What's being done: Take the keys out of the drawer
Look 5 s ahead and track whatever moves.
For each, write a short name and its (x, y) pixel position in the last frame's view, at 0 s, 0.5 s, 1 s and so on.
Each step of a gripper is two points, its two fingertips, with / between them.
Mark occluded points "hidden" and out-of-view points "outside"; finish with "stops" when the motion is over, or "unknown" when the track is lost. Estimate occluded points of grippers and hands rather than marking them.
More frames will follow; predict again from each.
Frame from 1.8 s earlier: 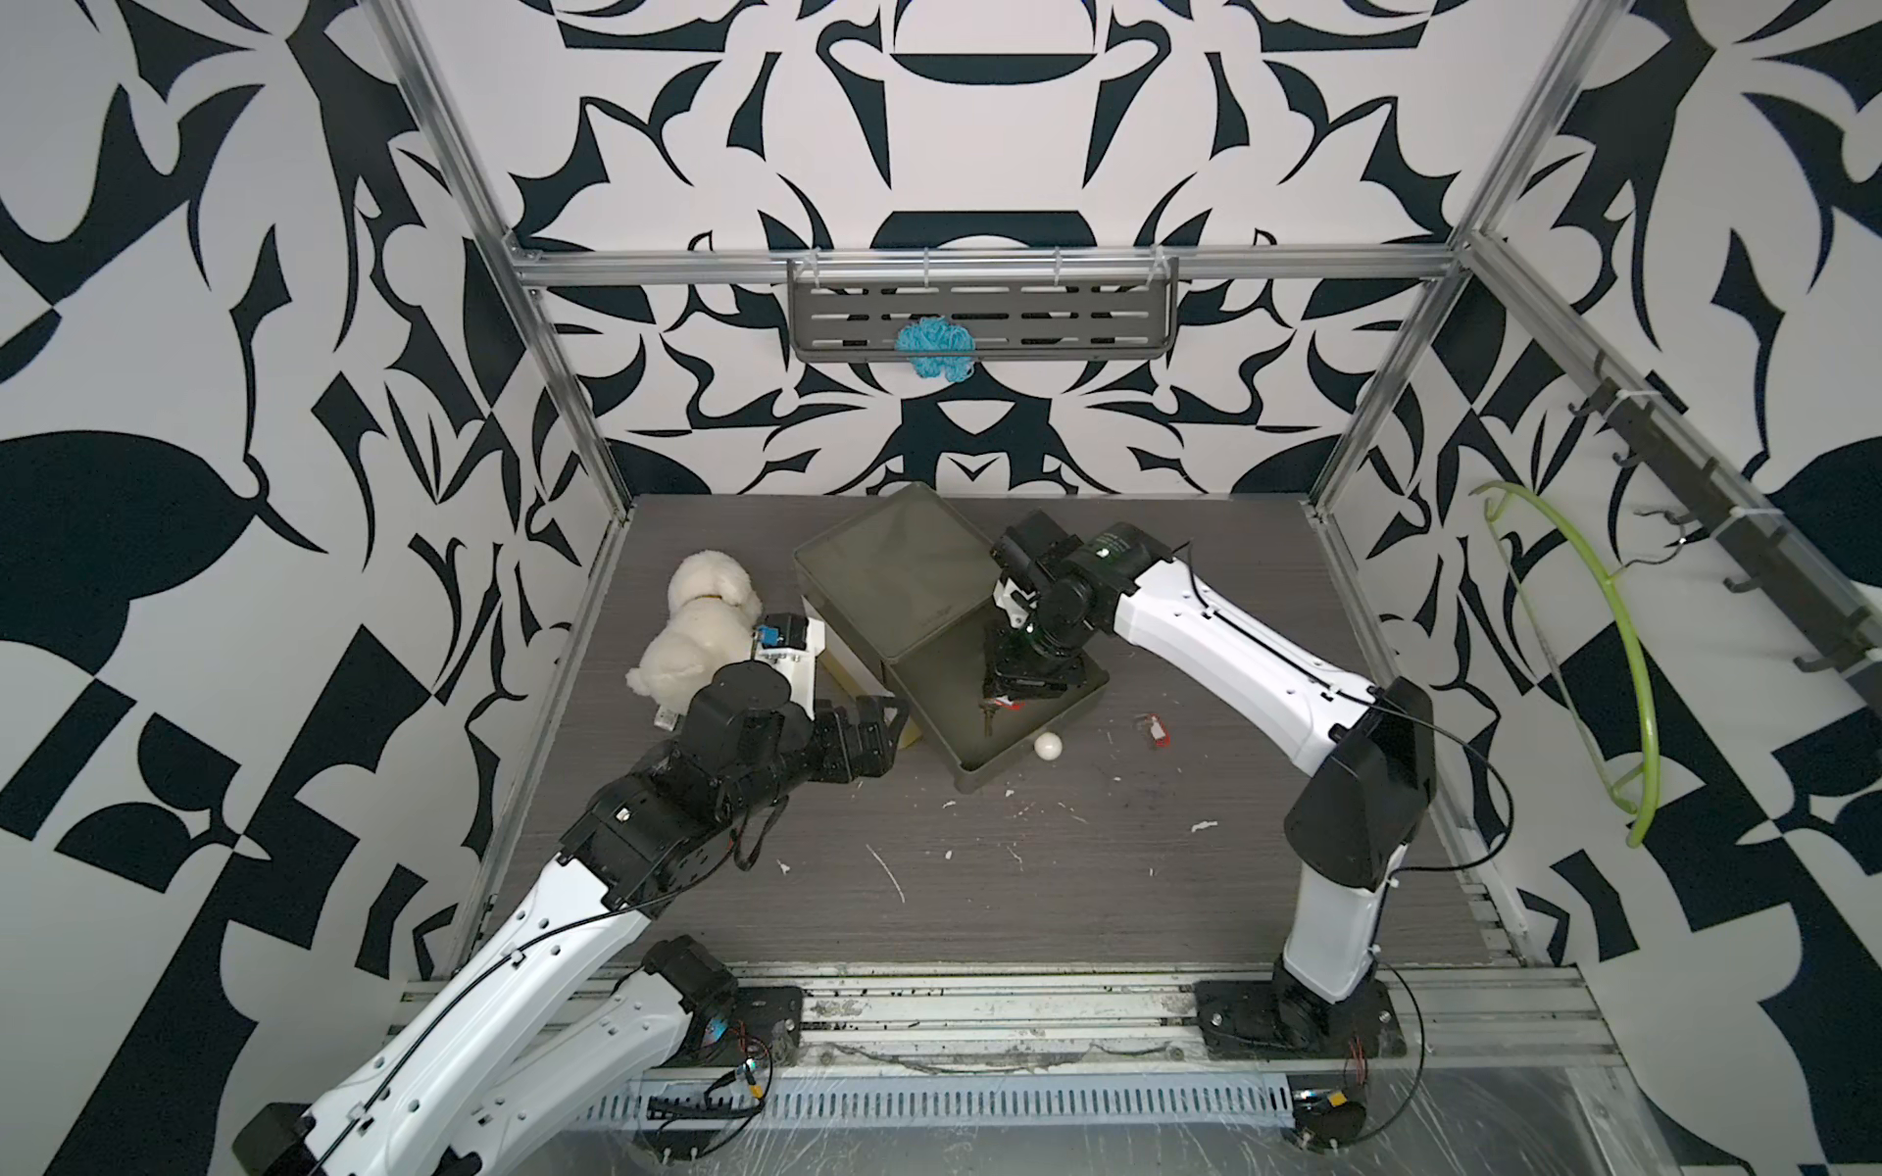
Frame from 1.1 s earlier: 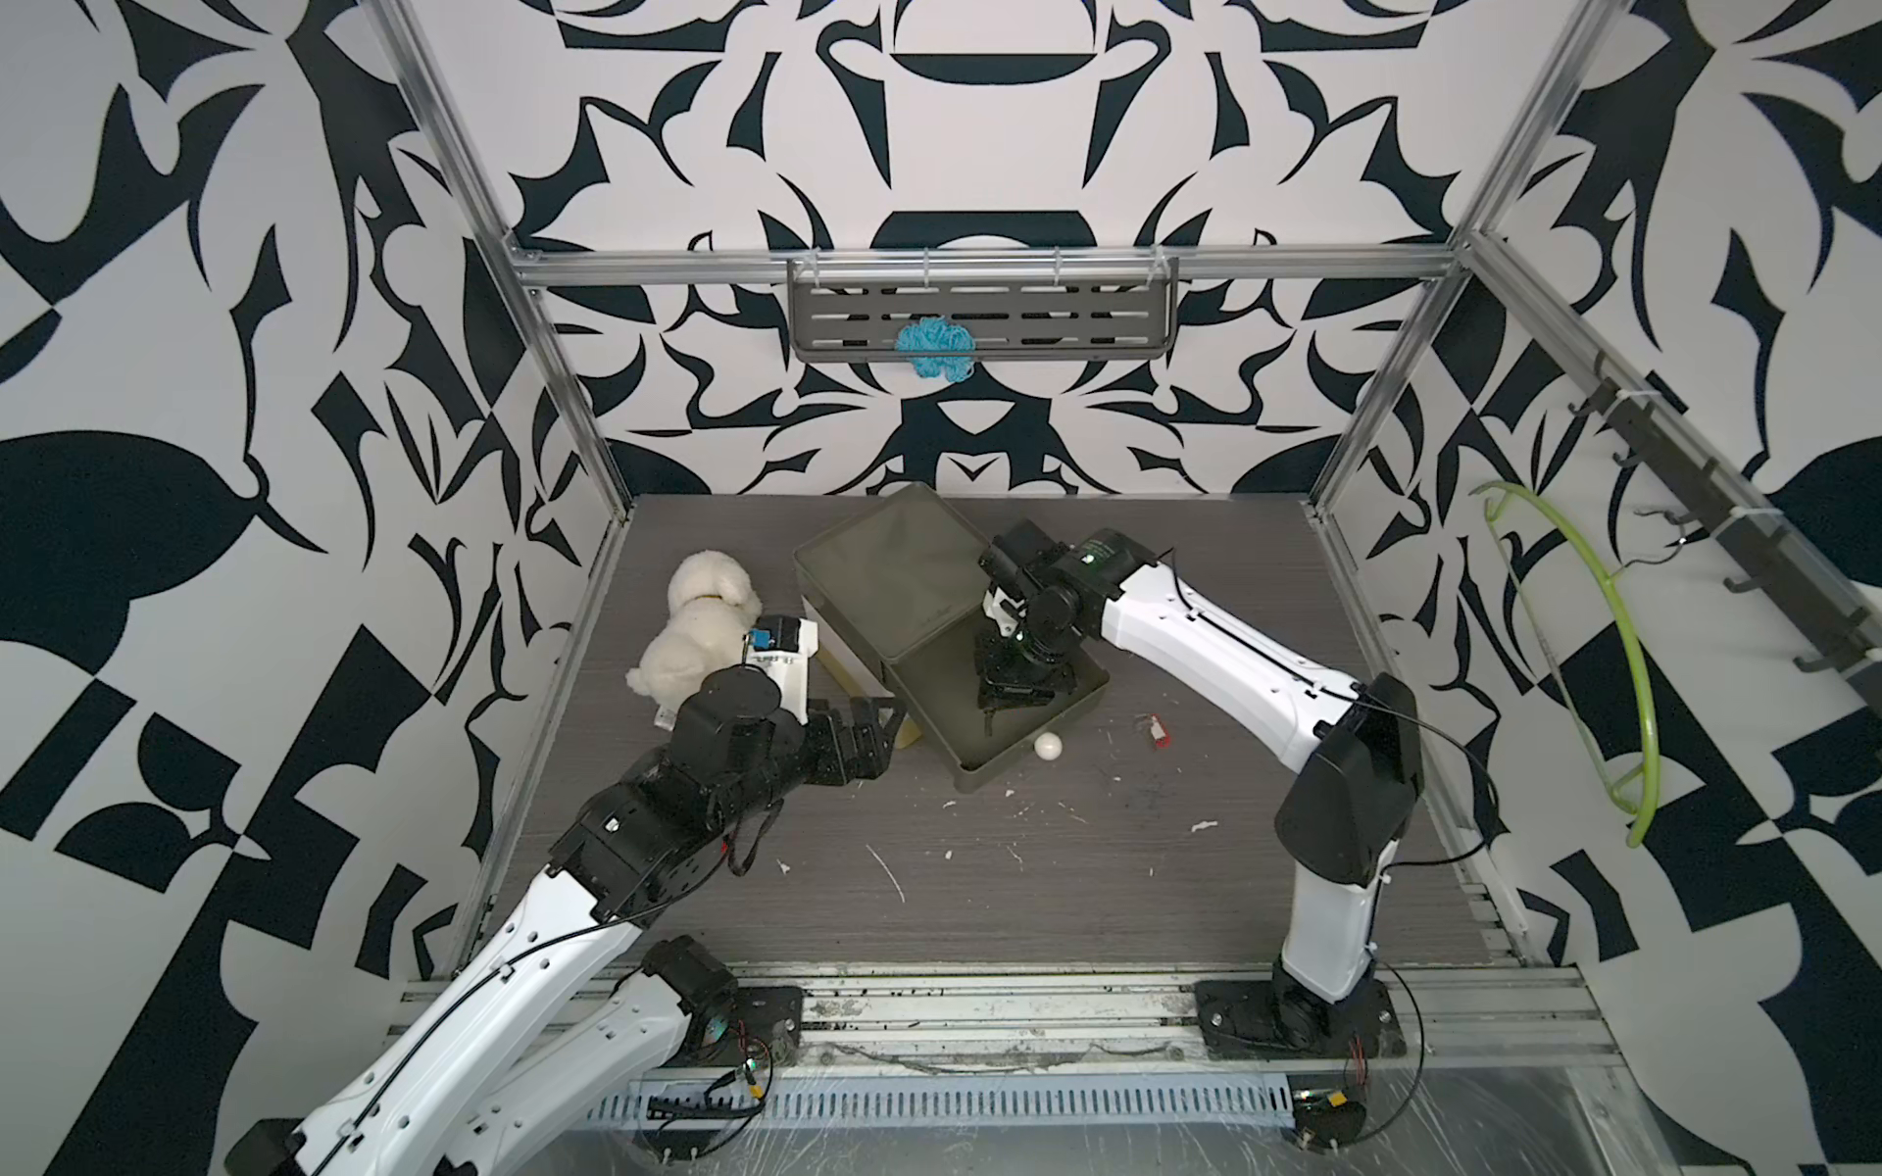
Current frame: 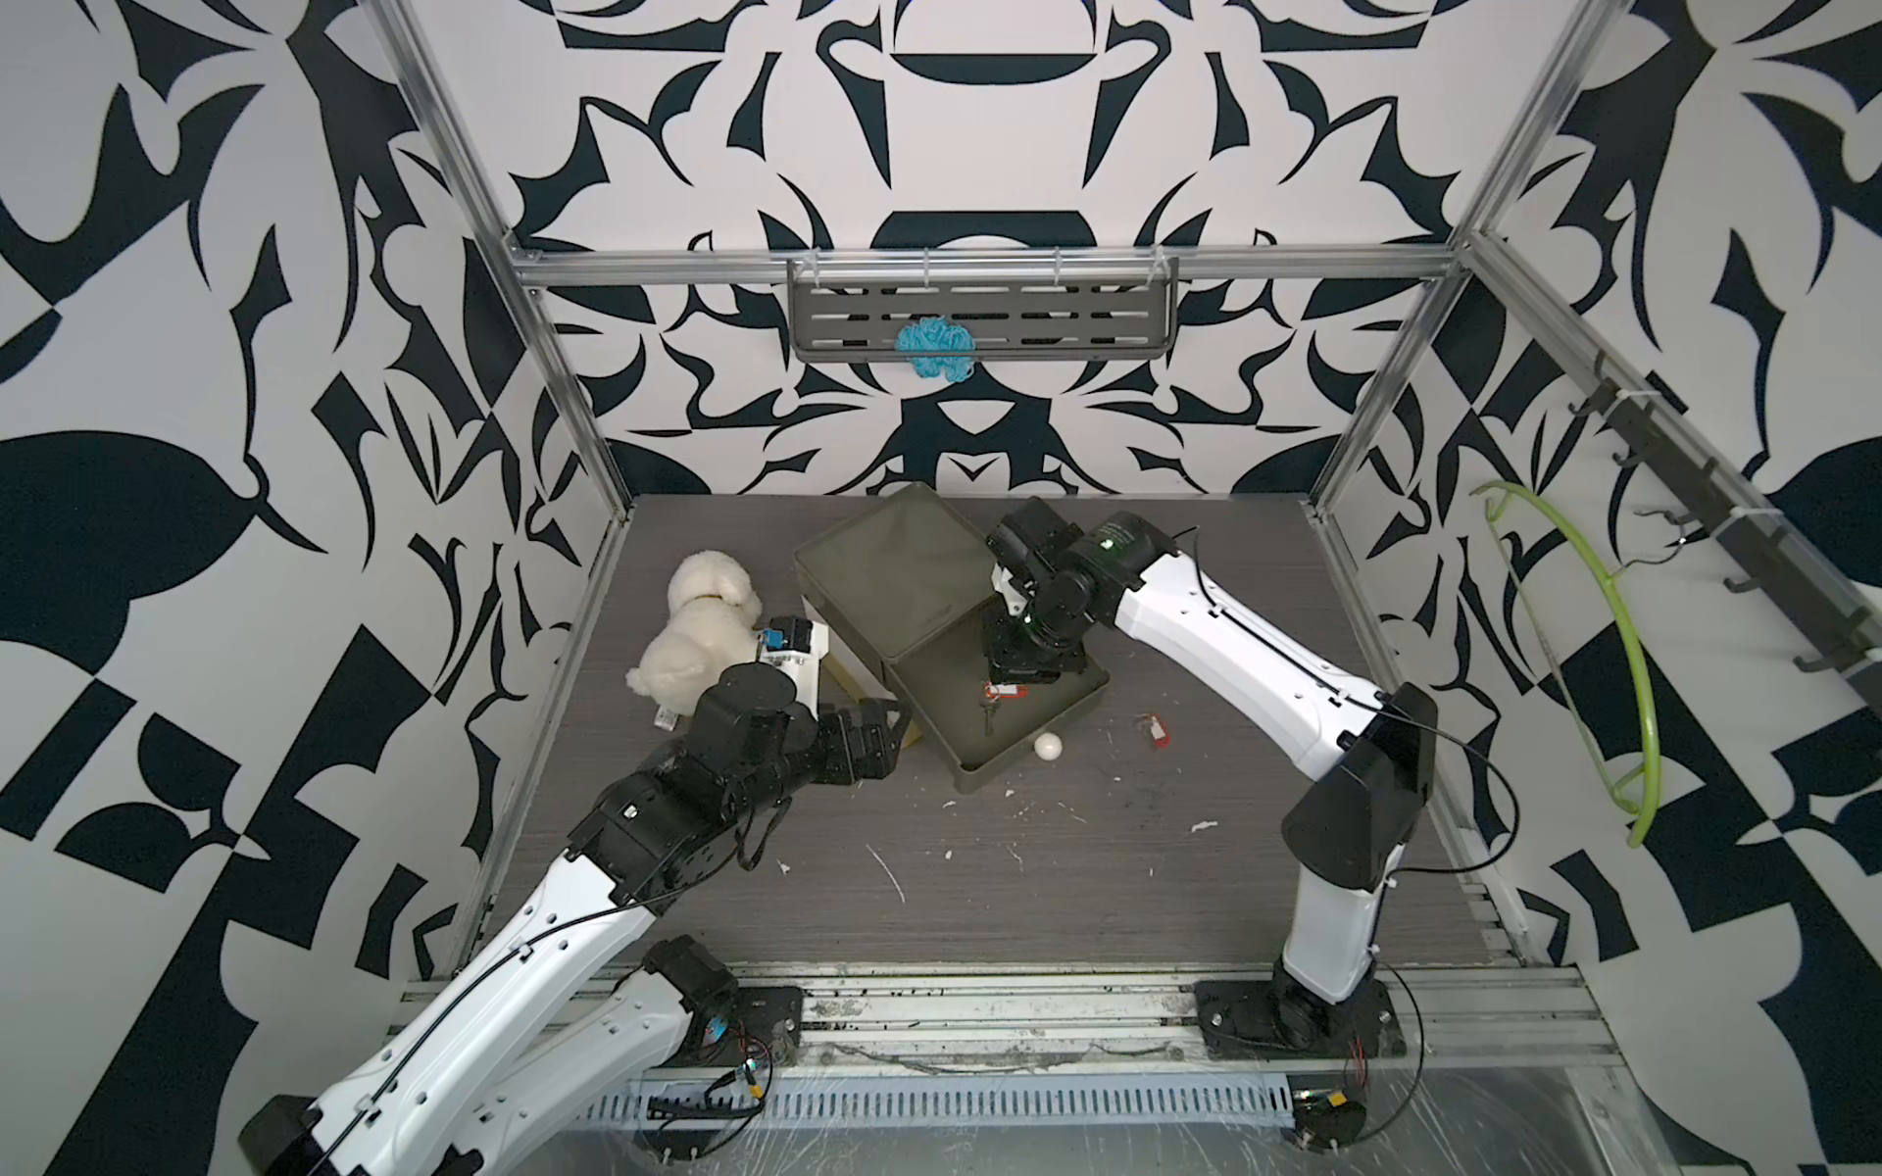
key with red tag: (1003, 691) (1003, 691) (1003, 694) (1003, 694) (1003, 694) (1000, 688) (1022, 650) (1088, 646) (1194, 673) (1196, 703) (1199, 733)
robot's left gripper: (835, 710)/(909, 710) (835, 711)/(909, 710) (832, 709)/(906, 708) (829, 712)/(903, 711) (828, 715)/(903, 714) (839, 716)/(912, 716) (869, 706)/(940, 704) (907, 687)/(975, 681) (951, 688)/(1020, 694) (976, 702)/(1046, 722) (933, 702)/(1005, 725)
robot's right gripper: (991, 680)/(1003, 680) (985, 690)/(1006, 690) (982, 697)/(1004, 697) (988, 709)/(1004, 709) (994, 702)/(997, 702) (1002, 681)/(1004, 681) (1018, 640)/(1020, 640) (1119, 625)/(1121, 625) (1203, 667)/(1205, 668) (1207, 724)/(1209, 725) (1199, 750)/(1201, 750)

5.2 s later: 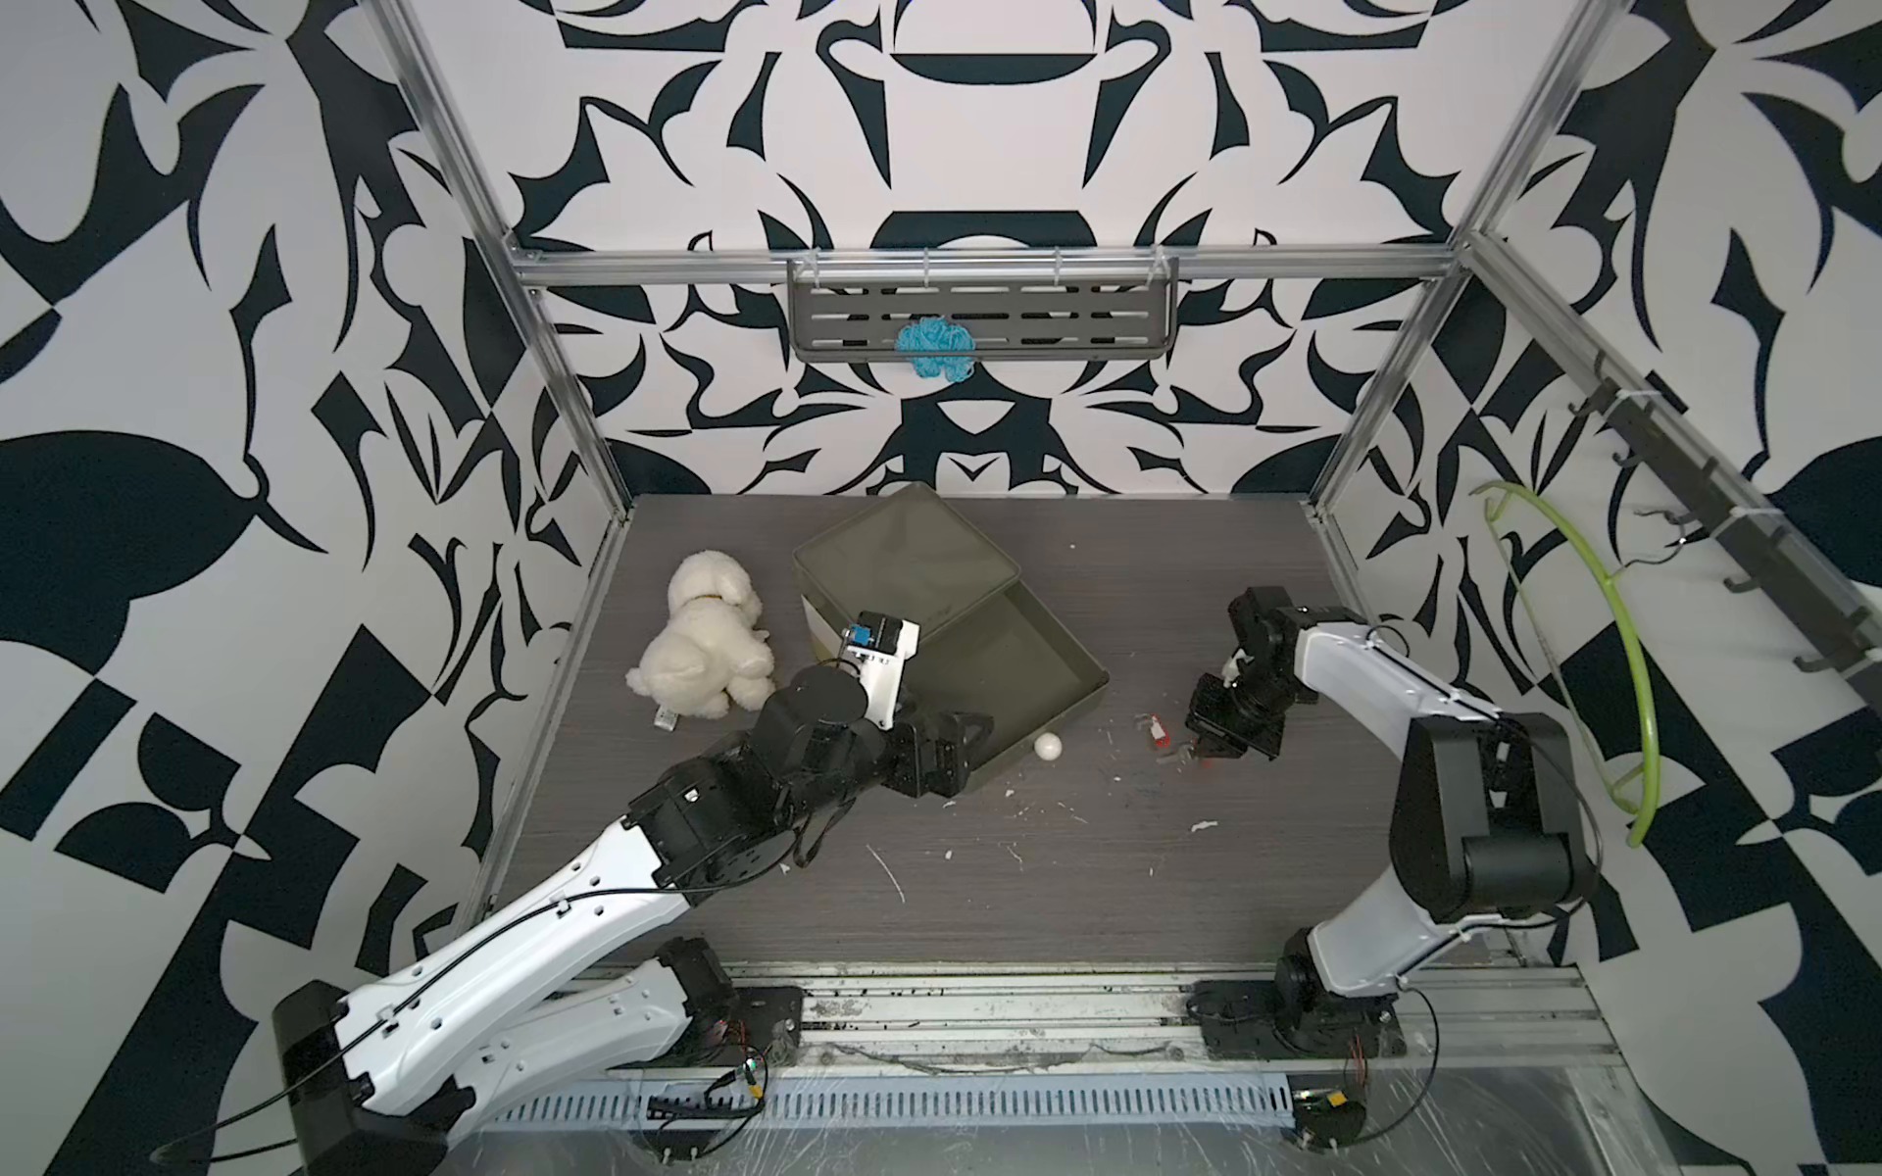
robot's left gripper: (918, 703)/(992, 724) (897, 705)/(973, 723) (889, 704)/(966, 721) (889, 704)/(967, 721) (887, 698)/(967, 715) (867, 654)/(945, 656) (875, 615)/(944, 596) (895, 608)/(955, 576) stops
robot's right gripper: (1197, 752)/(1199, 753) (1186, 721)/(1188, 721) (1179, 719)/(1181, 720) (1170, 716)/(1185, 724) (1166, 697)/(1191, 711) (1163, 667)/(1185, 685) (1131, 698)/(1154, 714) (1099, 728)/(1123, 743) (1079, 718)/(1102, 733) (1069, 704)/(1090, 721) (1049, 691)/(1069, 708)

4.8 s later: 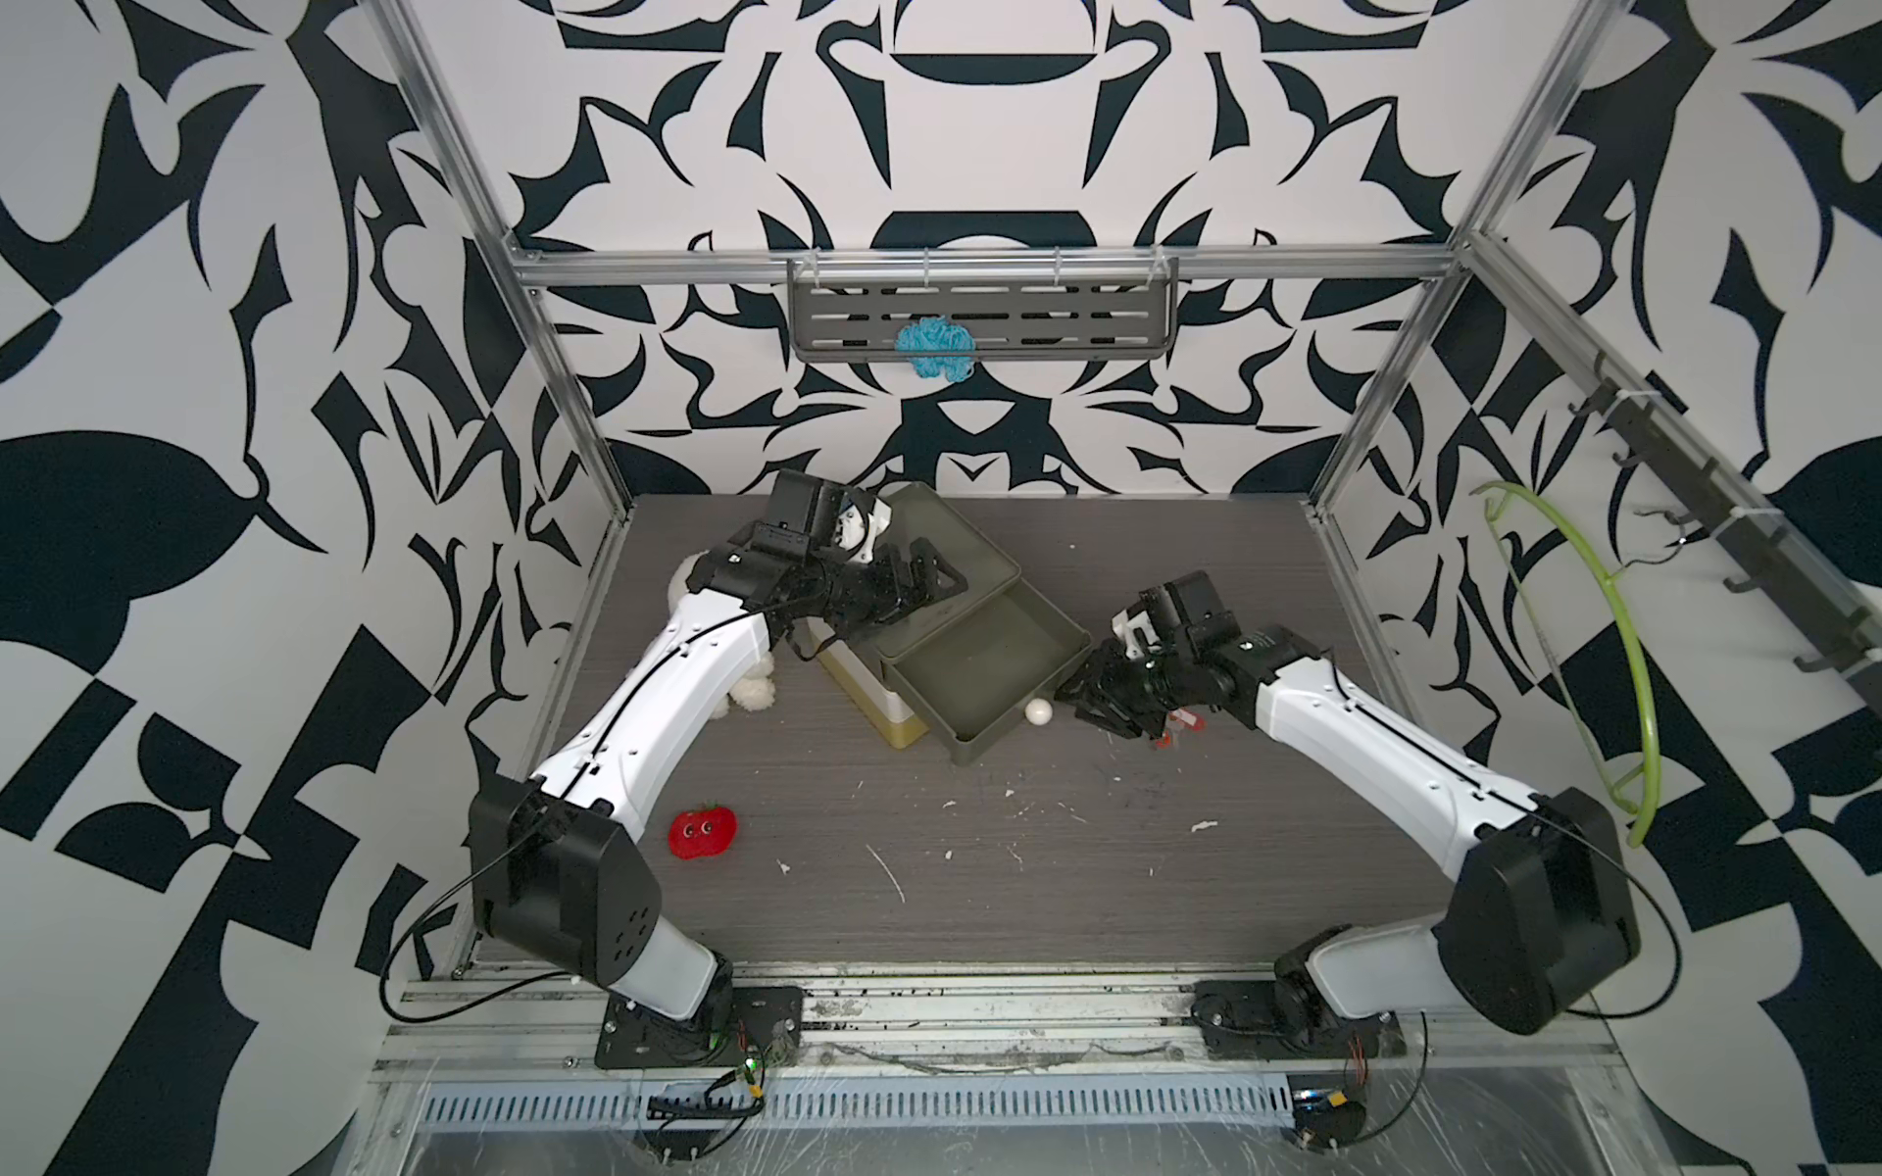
olive drawer with white knob: (985, 656) (976, 641) (955, 623) (935, 606) (922, 593) stops
robot's left gripper: (908, 618)/(965, 585) (890, 624)/(949, 593) (843, 662)/(905, 638) (823, 704)/(883, 673) (820, 702)/(879, 672) (821, 696)/(882, 670) (816, 658)/(880, 638) (790, 583)/(863, 568) (871, 545)/(939, 531) (902, 566)/(964, 548) (904, 597)/(965, 574)
robot's right gripper: (1055, 696)/(1076, 713) (1042, 686)/(1062, 703) (1020, 670)/(1039, 687) (1003, 655)/(1023, 672) (985, 645)/(1004, 661) (971, 640)/(990, 656) (975, 639)/(999, 657) (1032, 654)/(1064, 679) (1076, 710)/(1107, 736) (996, 687)/(1020, 711) (962, 657)/(977, 677)

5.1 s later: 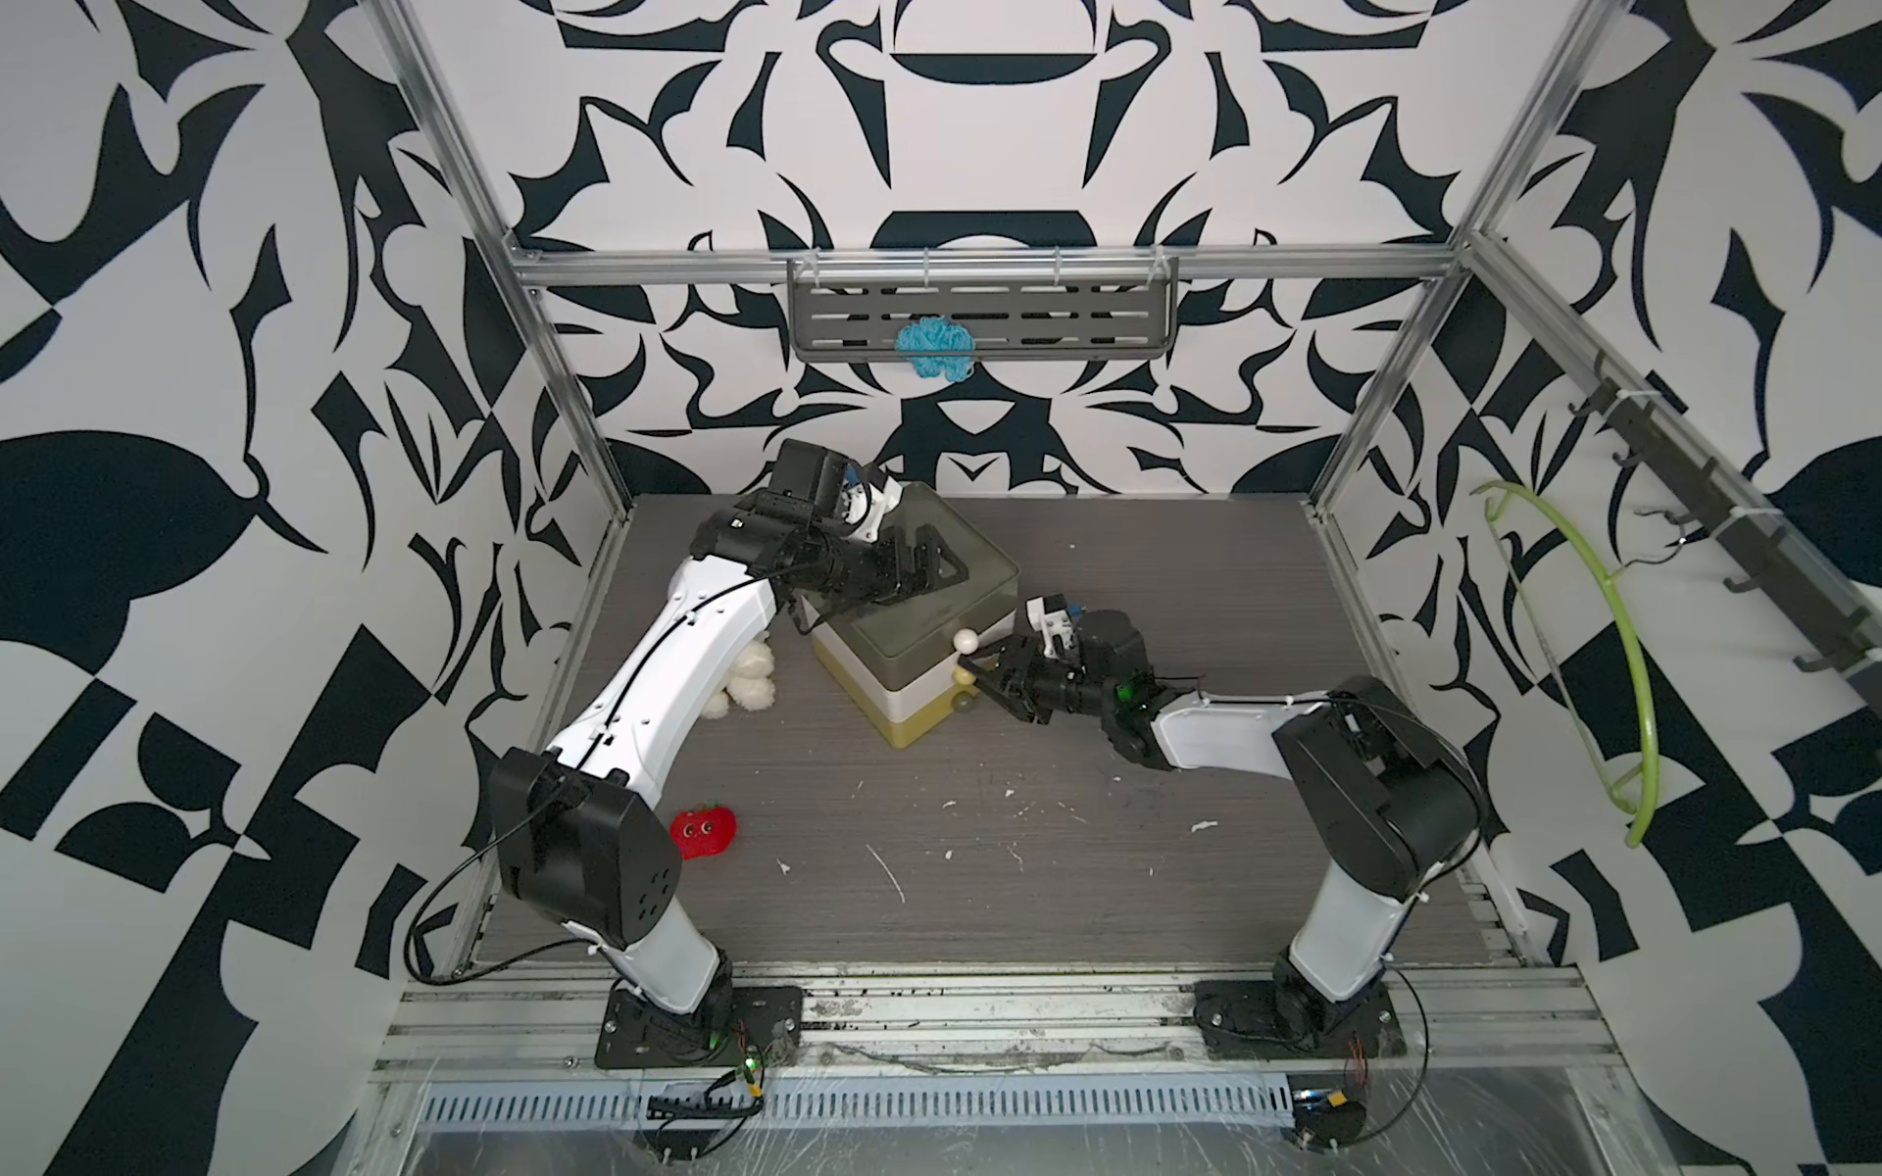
white drawer with yellow knob: (914, 626) (914, 626) (914, 626) (917, 629) (932, 645) (959, 670) (985, 697) (997, 709) stops
key with green tag: hidden hidden hidden hidden (937, 680) (963, 703) (991, 729) (1003, 738) stops
robot's left gripper: (904, 596)/(965, 574) (904, 606)/(964, 583) (904, 605)/(964, 583) (896, 604)/(956, 580) (885, 625)/(944, 598) (866, 672)/(921, 641) (863, 694)/(917, 661) (867, 696)/(921, 664) (873, 694)/(927, 664) (874, 690)/(929, 661) (864, 697)/(917, 673)
robot's right gripper: (960, 659)/(974, 680) (956, 667)/(968, 684) (955, 669)/(963, 681) (961, 671)/(969, 683) (978, 689)/(988, 701) (1008, 723)/(1019, 733) (1036, 748)/(1048, 757) (1049, 755)/(1061, 764) (1055, 776)/(1079, 792) (1071, 734)/(1103, 746) (1027, 695)/(1064, 702)

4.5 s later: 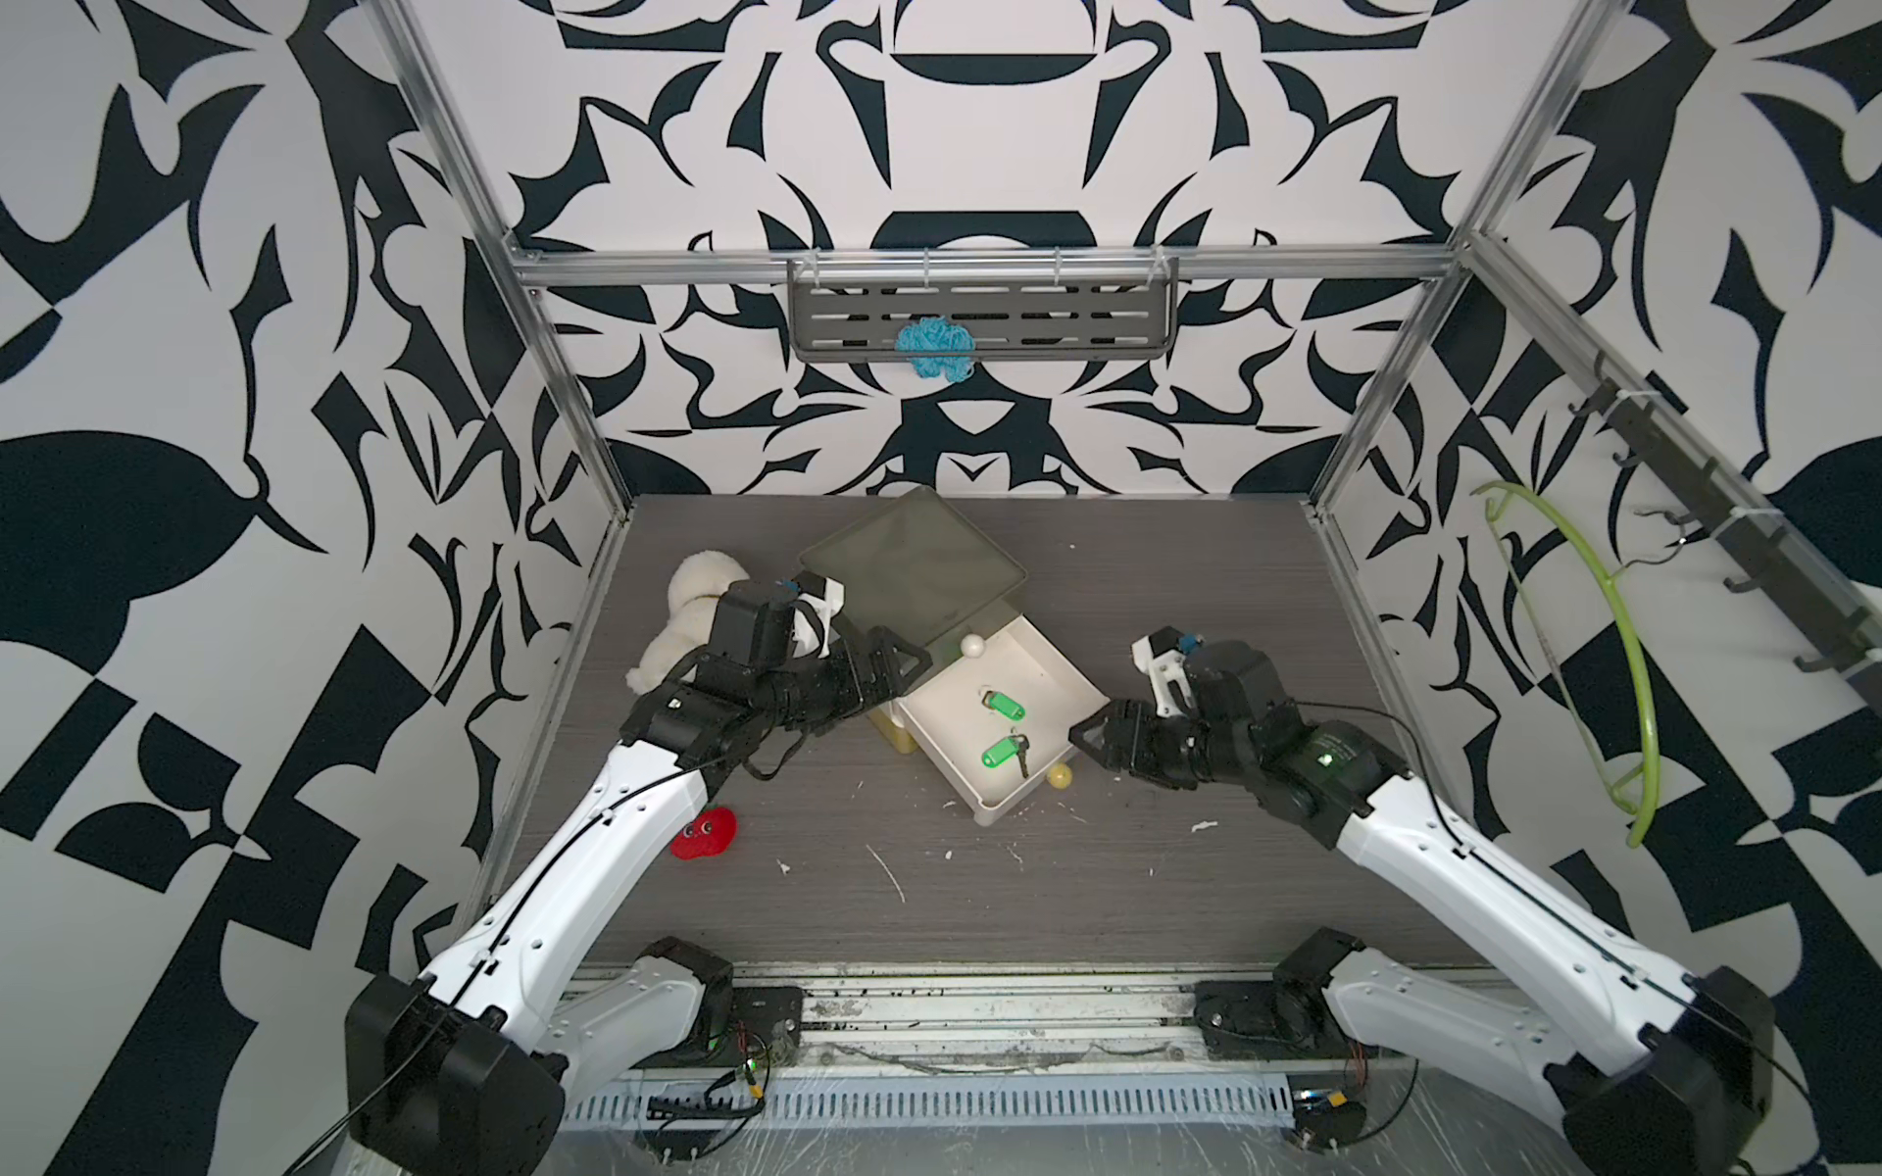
key with green tag: (1006, 753) (1006, 753) (1006, 753) (1006, 753) (1006, 753) (1006, 753) (1006, 752) (1006, 744) (1009, 714) (1017, 685) (1050, 664)
robot's left gripper: (874, 690)/(929, 661) (864, 697)/(917, 673) (880, 750)/(931, 719) (886, 754)/(939, 726) (882, 757)/(937, 732) (877, 759)/(933, 736) (876, 758)/(933, 735) (876, 755)/(932, 733) (884, 726)/(940, 707) (905, 680)/(960, 664) (964, 661)/(1023, 659)
robot's right gripper: (1071, 734)/(1103, 746) (1027, 695)/(1064, 702) (1002, 741)/(1035, 742) (1010, 741)/(1033, 741) (1006, 737)/(1026, 737) (1007, 740)/(1022, 740) (1010, 733)/(1014, 733) (1011, 722)/(1013, 722) (1012, 697)/(1014, 697) (1025, 666)/(1026, 666) (1112, 641)/(1114, 641)

